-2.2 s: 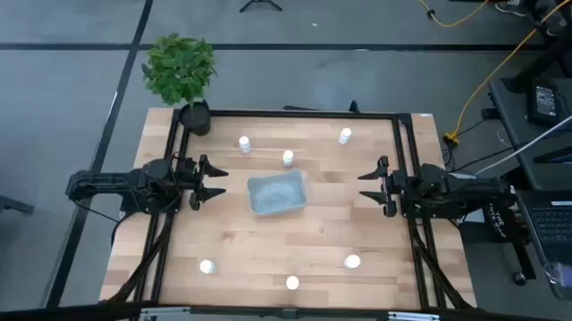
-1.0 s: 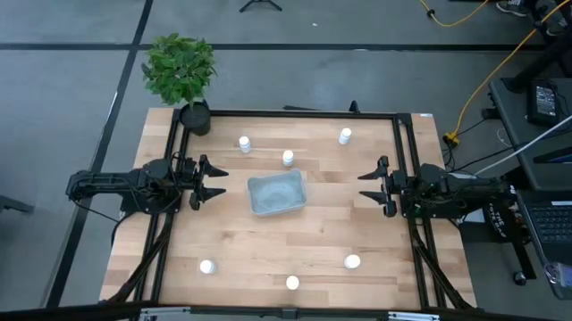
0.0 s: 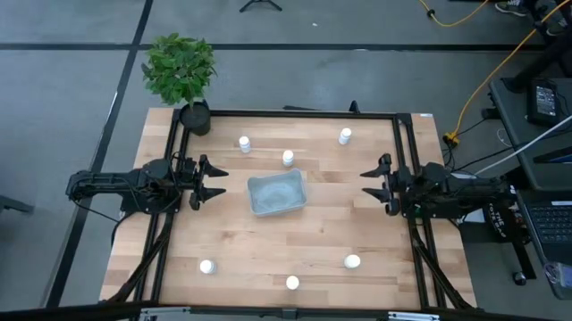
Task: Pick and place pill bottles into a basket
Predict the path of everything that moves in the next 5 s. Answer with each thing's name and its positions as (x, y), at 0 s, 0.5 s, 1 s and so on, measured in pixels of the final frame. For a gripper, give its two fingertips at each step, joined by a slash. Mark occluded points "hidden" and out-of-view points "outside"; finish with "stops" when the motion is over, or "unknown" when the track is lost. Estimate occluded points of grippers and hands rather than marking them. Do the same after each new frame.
robot's left gripper: (229, 175)/(227, 191) (229, 174)/(227, 189) (229, 169)/(227, 183) (222, 153)/(225, 165) (223, 133)/(224, 152) (272, 114)/(279, 131) (280, 120)/(288, 136) stops
robot's right gripper: (362, 188)/(361, 175) (370, 170)/(367, 160) (374, 161)/(372, 153) (375, 156)/(373, 148) (373, 145)/(377, 136) (363, 127)/(370, 116) (353, 127)/(362, 118) (338, 130)/(350, 121) (340, 136)/(351, 127) (344, 139)/(353, 132) (343, 138)/(350, 133)

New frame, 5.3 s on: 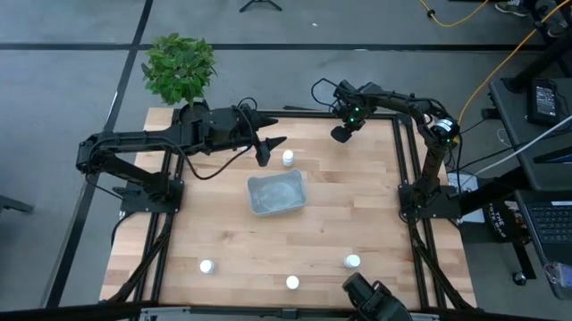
white pill bottle: (345, 136) hidden (340, 139) hidden (287, 170) (282, 178) (287, 184) stops
robot's left gripper: (279, 121)/(286, 137) (279, 121)/(286, 137) (276, 119)/(285, 134) (249, 104)/(261, 117) (245, 104)/(257, 118) (240, 101)/(252, 115) (237, 99)/(249, 113) (236, 100)/(248, 114) (237, 121)/(246, 136) (230, 129)/(243, 146) (239, 136)/(251, 150)
robot's right gripper: (341, 140)/(349, 134) (337, 138)/(345, 131) (337, 141)/(341, 137) (320, 149)/(323, 142) (292, 173)/(292, 164) (287, 185)/(288, 177) (291, 187)/(293, 177) (290, 187)/(294, 171) (298, 140)/(305, 121) (335, 120)/(347, 102) (341, 135)/(352, 119)

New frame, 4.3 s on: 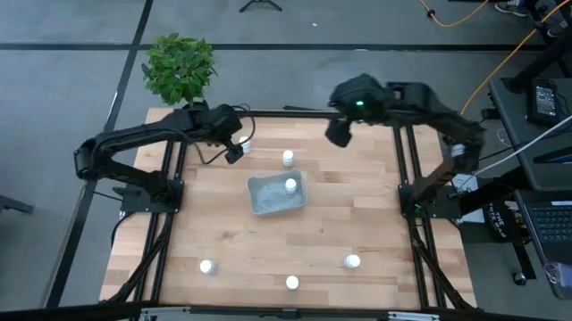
white pill bottle: (245, 144) (245, 144) hidden (264, 140) (261, 164) hidden hidden (259, 181) stops
robot's left gripper: (231, 130)/(242, 148) (239, 133)/(252, 148) (242, 140)/(252, 152) (256, 138)/(261, 144) (263, 163)/(265, 172) (259, 185)/(260, 194) (263, 187)/(264, 197) (262, 161)/(268, 182) (257, 117)/(269, 140) (246, 96)/(260, 121) (243, 92)/(257, 116)
robot's right gripper: (327, 117)/(339, 98) (338, 131)/(350, 114) (341, 135)/(352, 119) (341, 134)/(352, 117) (338, 130)/(350, 114) (335, 128)/(346, 111) (337, 133)/(346, 115) (336, 132)/(345, 114) (304, 148)/(307, 132) (286, 151)/(290, 138) (284, 161)/(288, 146)

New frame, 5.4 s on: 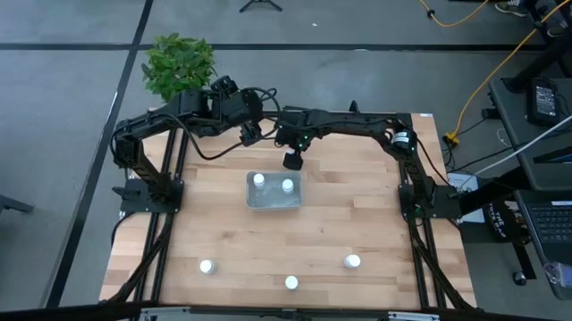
white pill bottle: (288, 158) (288, 158) hidden hidden hidden (269, 180) (270, 183) (271, 186) stops
robot's left gripper: (243, 93)/(257, 118) (243, 93)/(258, 118) (244, 95)/(259, 119) (223, 79)/(241, 103) (193, 67)/(219, 86) (198, 71)/(221, 91) (203, 76)/(225, 97) (203, 76)/(226, 98) (212, 91)/(231, 114) (214, 191)/(219, 217) (210, 250)/(222, 273)
robot's right gripper: (288, 161)/(293, 148) (282, 161)/(286, 148) (285, 160)/(287, 154) (283, 150)/(285, 142) (272, 165)/(272, 156) (269, 187)/(268, 178) (269, 190)/(270, 180) (270, 193)/(270, 179) (283, 159)/(284, 142) (321, 103)/(330, 87) (322, 110)/(329, 93)

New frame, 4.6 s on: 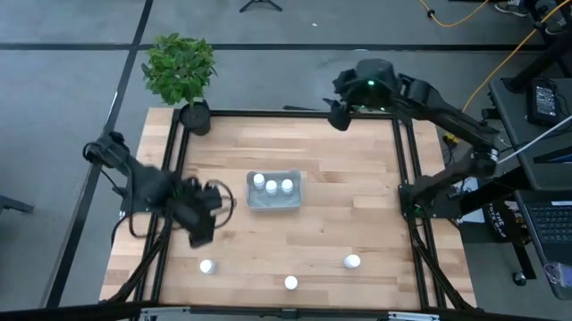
robot's left gripper: (207, 205)/(213, 230) (210, 253)/(222, 276) (194, 255)/(205, 278) (194, 264)/(202, 287) (206, 254)/(213, 277) (207, 257)/(213, 275) (208, 265)/(211, 275) (230, 237)/(230, 248) (252, 190)/(252, 200) (262, 187)/(262, 196) (264, 194)/(263, 203)
robot's right gripper: (324, 100)/(333, 83) (321, 114)/(328, 97) (319, 118)/(325, 100) (315, 136)/(319, 118) (315, 140)/(319, 122) (317, 144)/(321, 125) (317, 144)/(320, 124) (319, 135)/(323, 116) (328, 123)/(333, 104) (339, 108)/(345, 90) (340, 109)/(345, 92)

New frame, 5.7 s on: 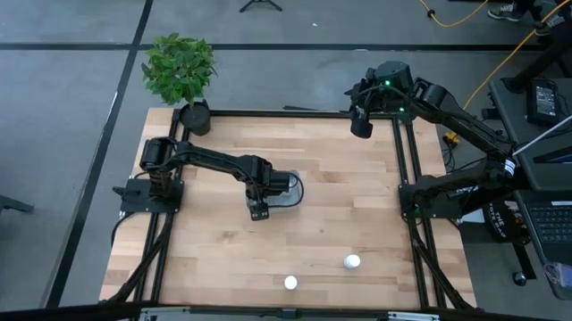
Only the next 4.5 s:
white pill bottle: (352, 261) (352, 261) (352, 261) (352, 261) hidden (352, 261) (352, 261) (352, 261) (349, 258) (343, 252)
robot's left gripper: (258, 195)/(260, 210) (262, 188)/(266, 208) (263, 196)/(265, 217) (255, 207)/(249, 230) (250, 221)/(239, 244) (244, 229)/(232, 251) stops
robot's right gripper: (340, 112)/(345, 94) (340, 113)/(344, 95) (362, 162)/(354, 143) (360, 209)/(358, 191) (350, 250)/(359, 235) (346, 265)/(361, 251) (342, 267)/(359, 253) (344, 269)/(361, 256) (348, 267)/(355, 261) (331, 238)/(336, 230)

